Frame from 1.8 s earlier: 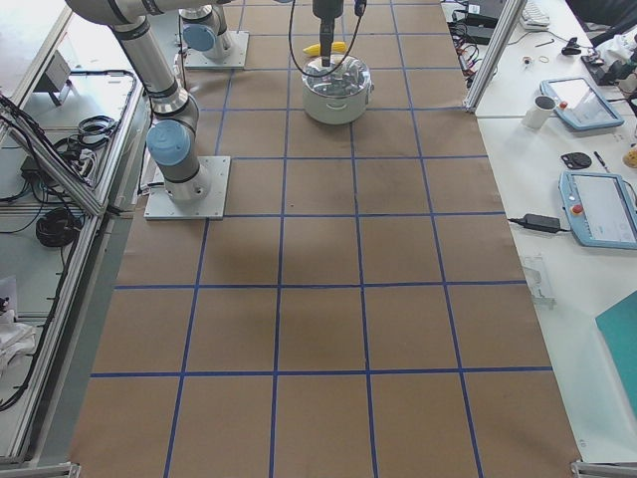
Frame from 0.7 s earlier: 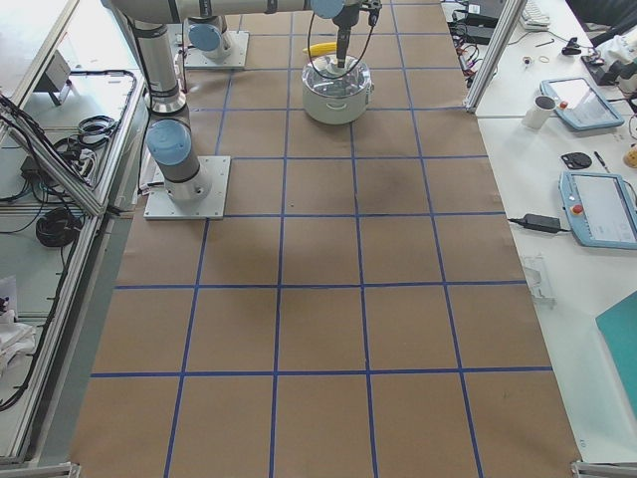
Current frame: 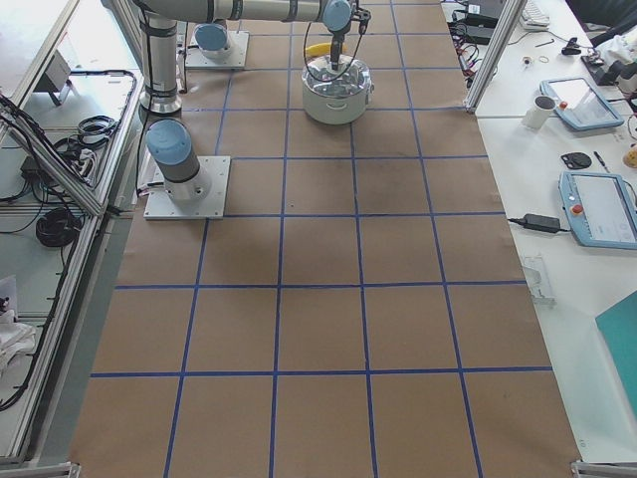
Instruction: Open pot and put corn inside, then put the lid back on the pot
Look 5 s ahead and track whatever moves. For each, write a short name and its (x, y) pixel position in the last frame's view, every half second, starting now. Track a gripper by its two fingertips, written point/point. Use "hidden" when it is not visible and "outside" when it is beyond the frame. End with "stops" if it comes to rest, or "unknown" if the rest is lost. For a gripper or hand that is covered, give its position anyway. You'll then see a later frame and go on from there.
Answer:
glass pot lid: (336, 75) (336, 75) (335, 71) (333, 65) (330, 59) (327, 66) (323, 79) stops
yellow corn cob: (324, 49) (324, 49) (324, 48) (324, 48) (324, 47) (324, 30) (324, 6) (332, 22) (339, 41) (345, 58) (342, 66)
robot's left gripper: (339, 13)/(341, 23) (336, 28)/(338, 39) (337, 40)/(340, 50) (332, 47)/(335, 57) (334, 50)/(335, 55) (332, 37)/(332, 41) (336, 9)/(337, 12) (350, 17)/(350, 20) (351, 40)/(351, 44) (350, 60)/(350, 65) (341, 73)/(340, 77)
robot's right gripper: (340, 57)/(336, 72) (338, 63)/(335, 75) (337, 67)/(335, 75) (338, 61)/(336, 69) (334, 46)/(331, 54) (326, 52)/(324, 62) (324, 63)/(324, 73) stops

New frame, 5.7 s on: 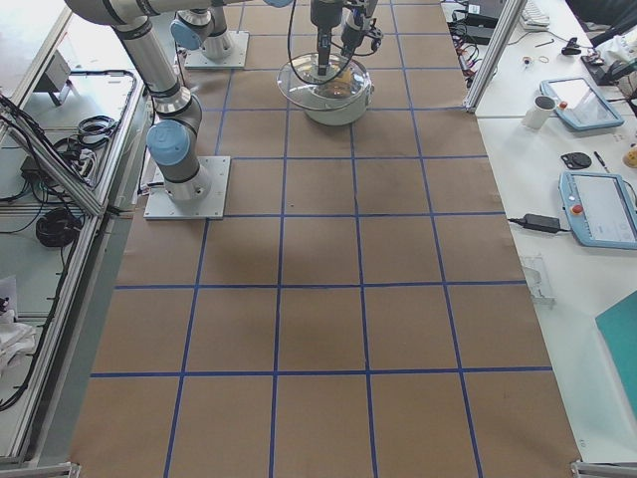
glass pot lid: (322, 82) (322, 82) (322, 82) (323, 82) (325, 82) (329, 78) (337, 67) (339, 66) (337, 70) (337, 72) (336, 75)
robot's left gripper: (341, 74)/(340, 78) (346, 72)/(345, 77) (349, 73)/(349, 78) (351, 69)/(350, 80) (352, 59)/(351, 72) (354, 18)/(356, 29) outside outside stops
robot's right gripper: (323, 65)/(323, 75) (323, 65)/(323, 75) (323, 65)/(323, 75) (323, 65)/(323, 75) (323, 66)/(323, 75) (329, 65)/(329, 73) (339, 54)/(338, 61) (341, 60)/(339, 67) (339, 61)/(337, 68) stops

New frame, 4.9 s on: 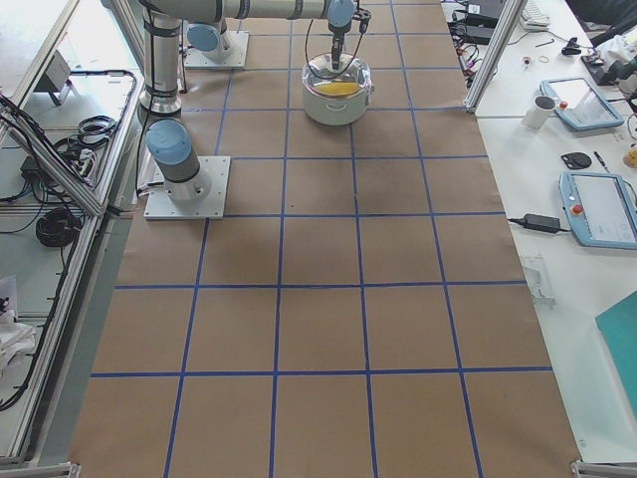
robot's right gripper: (338, 65)/(336, 72) (338, 65)/(336, 72) (338, 65)/(336, 72) (337, 65)/(335, 74) (345, 58)/(341, 71) (350, 61)/(347, 73) (350, 65)/(349, 76) stops

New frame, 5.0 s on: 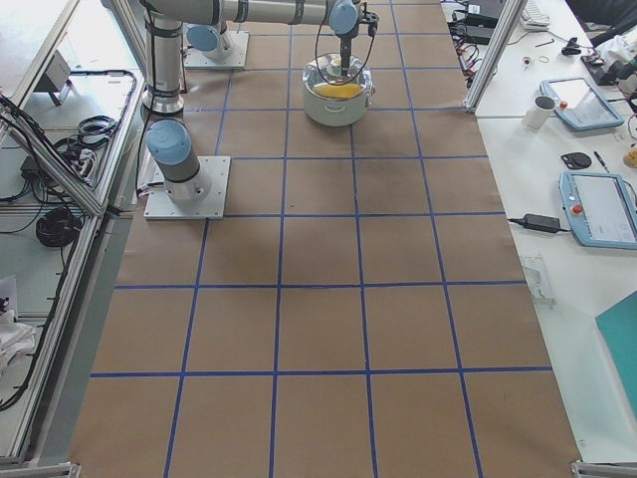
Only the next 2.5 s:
robot's right gripper: (345, 65)/(345, 78) (346, 62)/(345, 76) (346, 57)/(346, 71) (347, 48)/(346, 64) (344, 45)/(343, 63) (336, 46)/(335, 65)

